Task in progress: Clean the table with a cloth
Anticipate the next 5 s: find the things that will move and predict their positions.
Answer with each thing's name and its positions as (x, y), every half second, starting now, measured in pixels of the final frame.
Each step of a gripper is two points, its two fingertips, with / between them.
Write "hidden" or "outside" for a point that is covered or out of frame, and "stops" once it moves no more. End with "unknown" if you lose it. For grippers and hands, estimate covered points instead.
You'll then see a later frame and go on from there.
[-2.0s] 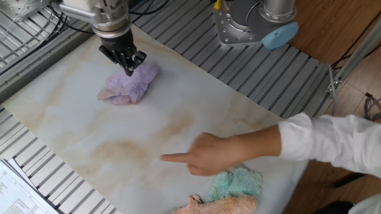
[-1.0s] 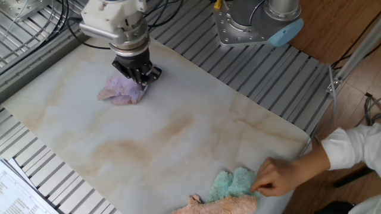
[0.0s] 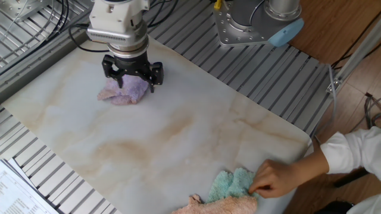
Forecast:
purple cloth: (128, 84) (128, 84) (128, 84) (128, 84) (128, 84) (128, 84) (130, 87) (130, 97) (136, 98) (134, 104) (129, 110)
gripper: (153, 89)/(122, 85) (149, 89)/(118, 84) (148, 85)/(117, 80) (149, 80)/(120, 74) (144, 84)/(116, 77) (142, 90)/(115, 83) (131, 99)/(131, 99) (129, 112)/(129, 112) (135, 110)/(134, 110) (135, 114)/(134, 114) (122, 124)/(121, 124)

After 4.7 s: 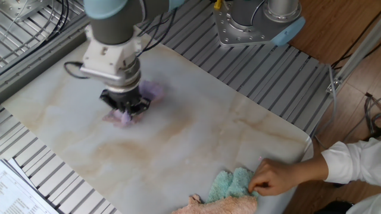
purple cloth: (133, 105) (126, 113) (119, 120) (114, 126) (111, 133) (109, 138) (109, 132) (107, 136) (107, 140) (109, 134) (112, 123)
gripper: (130, 118)/(130, 118) (120, 125)/(120, 125) (115, 133)/(115, 133) (108, 143)/(108, 143) (106, 146)/(105, 146) (104, 156)/(103, 156) (105, 145)/(105, 145) (100, 149)/(100, 149) (103, 160)/(102, 159) (106, 151)/(106, 151) (108, 137)/(107, 137)

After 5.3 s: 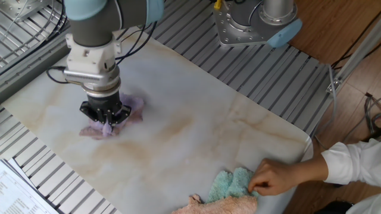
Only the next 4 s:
purple cloth: (113, 117) (115, 115) (118, 111) (129, 102) (138, 95) stops
gripper: (111, 130)/(110, 130) (109, 127)/(109, 127) (117, 126)/(116, 126) (128, 111)/(128, 111) (132, 107)/(131, 106) (132, 105)/(132, 105) (144, 110)/(117, 102) (129, 96)/(124, 95) (121, 83)/(121, 83)

